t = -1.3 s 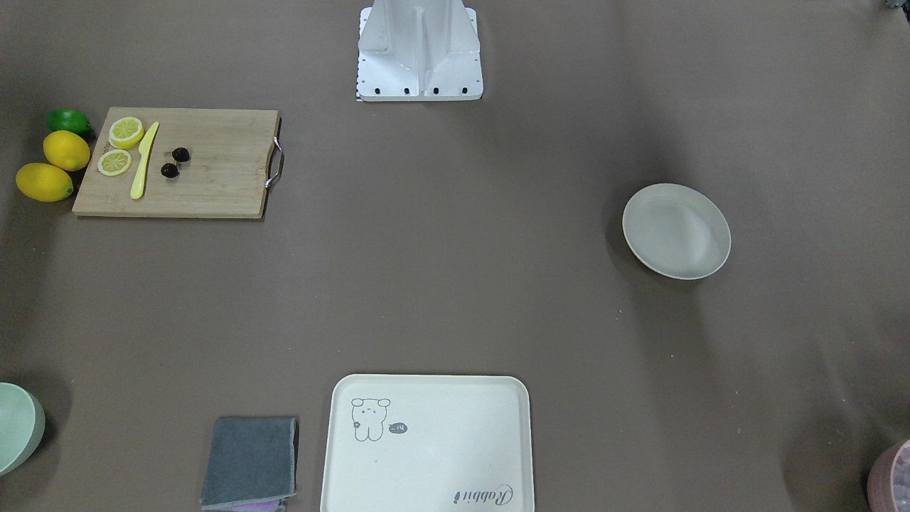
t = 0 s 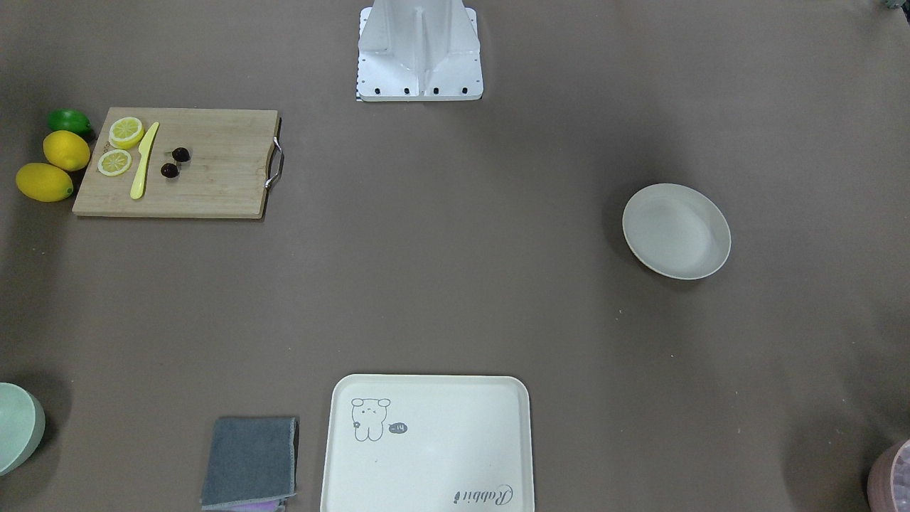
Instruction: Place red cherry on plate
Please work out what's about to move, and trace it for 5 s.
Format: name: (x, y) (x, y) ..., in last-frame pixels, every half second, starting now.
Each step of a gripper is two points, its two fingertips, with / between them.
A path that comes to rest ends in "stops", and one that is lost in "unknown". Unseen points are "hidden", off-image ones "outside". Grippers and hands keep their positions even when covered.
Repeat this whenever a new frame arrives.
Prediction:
round white plate: (677, 232) (677, 232) (677, 232) (677, 232) (677, 232) (675, 229) (672, 225) (669, 220) (630, 230) (571, 246) (513, 262)
robot's left gripper: outside outside/(890, 196) (833, 209)/(793, 196) (791, 236)/(753, 225) (757, 238)/(721, 229) (740, 240)/(705, 231) (726, 240)/(700, 233) (712, 232)/(710, 231) (711, 218)/(710, 218) (650, 244)/(649, 244) (578, 261)/(577, 261)

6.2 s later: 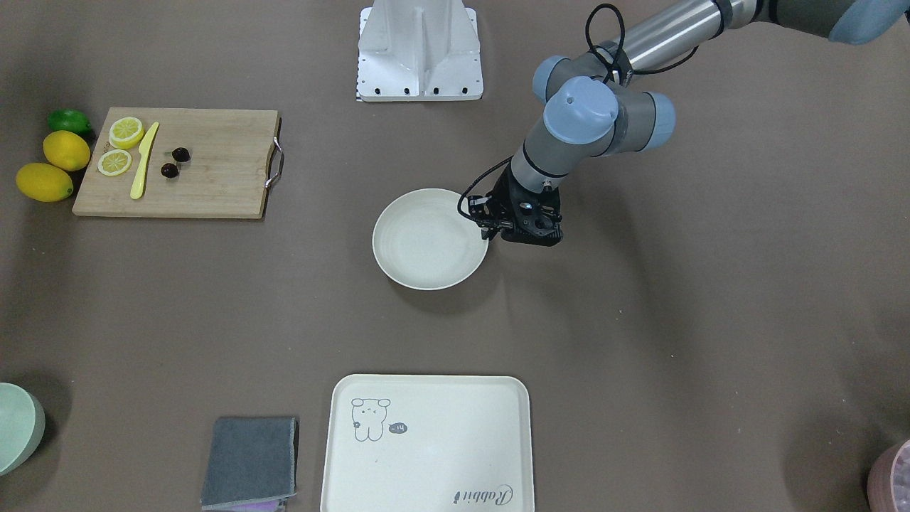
robot's left gripper: (486, 236)/(485, 236) (473, 226)/(471, 225) (480, 224)/(463, 221) (564, 212)/(515, 203) (726, 213)/(676, 198) (870, 184)/(827, 170) (891, 179)/(851, 167) (893, 186)/(853, 177) (895, 187)/(854, 178) (899, 175)/(857, 165) (903, 166)/(862, 155)
robot's right gripper: outside outside outside outside outside outside outside outside (24, 156)/outside (152, 130)/(89, 131) (167, 145)/(113, 146)

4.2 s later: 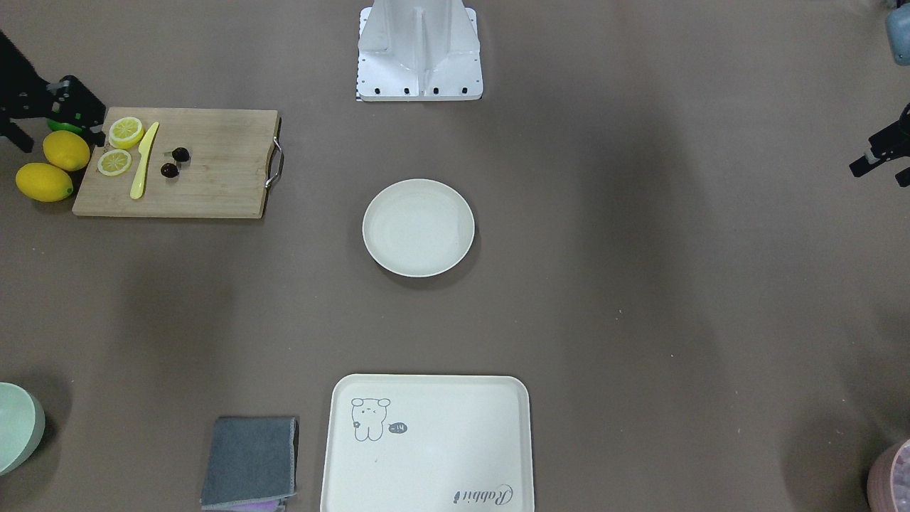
pair of dark red cherries: (175, 162) (175, 162) (175, 162) (175, 162) (176, 163) (179, 164) (178, 163) (174, 159) (133, 151) (171, 145) (227, 140)
robot's left gripper: (897, 183)/(855, 174) (900, 170)/(858, 160) (907, 164)/(866, 153) outside/(875, 149) outside/(893, 145) outside/(899, 143) stops
robot's right gripper: (96, 142)/(30, 146) (171, 136)/(113, 137) (168, 150)/(116, 148) (196, 164)/(149, 158) (205, 171)/(162, 165) (199, 174)/(169, 169) (190, 174)/(181, 173) (180, 169)/(172, 168) (132, 159)/(122, 158) (119, 134)/(107, 133) (216, 131)/(202, 130)

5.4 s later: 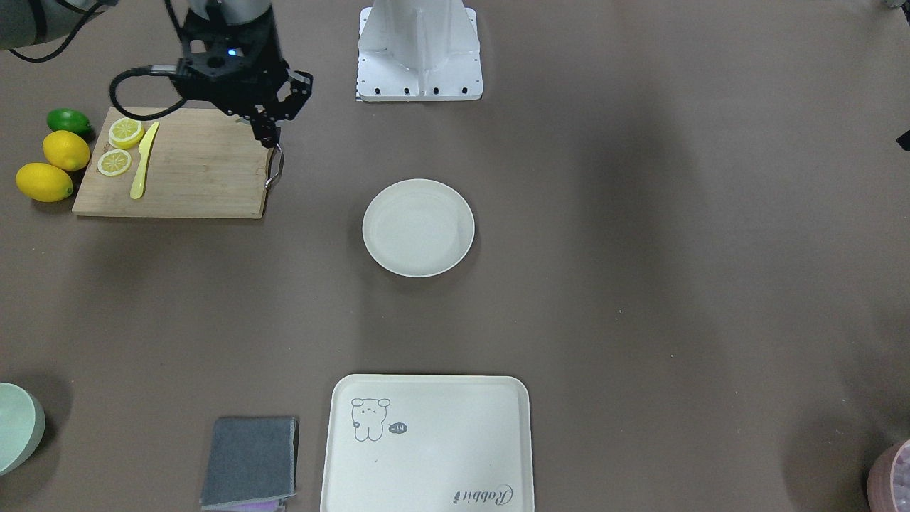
pair of dark red cherries: (267, 137) (347, 174) (405, 202) (412, 209) stops
robot's left gripper: outside/(904, 147) outside/(896, 151) outside/(889, 156) outside/(889, 158) outside/(889, 158) outside/(889, 156) outside/(883, 155) (905, 173)/(865, 164) (873, 182)/(830, 171) (858, 192)/(808, 183) outside/(865, 172)
robot's right gripper: (304, 143)/(291, 142) (391, 190)/(380, 189) (415, 240)/(406, 239) (424, 232)/(414, 232) (429, 225)/(414, 224) (448, 213)/(397, 210) (361, 162)/(299, 159) (163, 171)/(91, 171) (48, 152)/outside outside outside

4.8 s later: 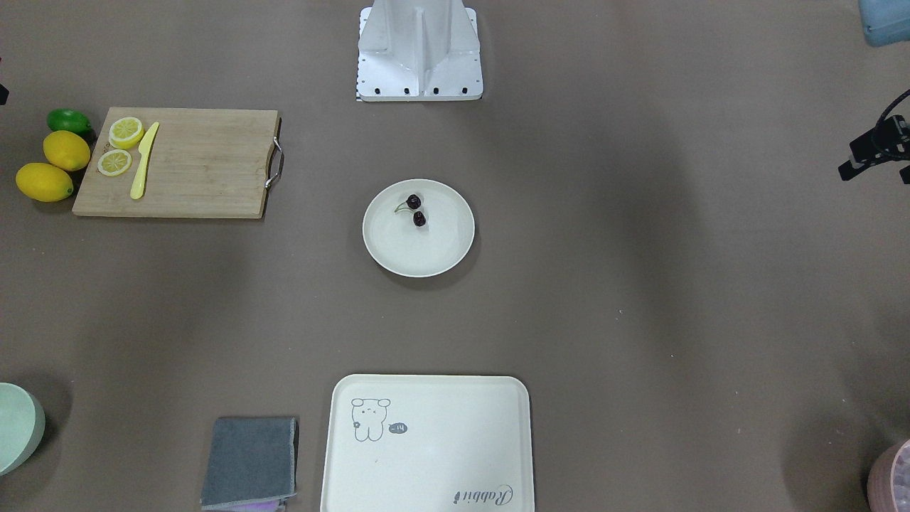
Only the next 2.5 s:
robot's left gripper: (898, 181)/(842, 176) outside/(877, 162) outside/(893, 130) outside/(897, 107) outside/(909, 120) outside

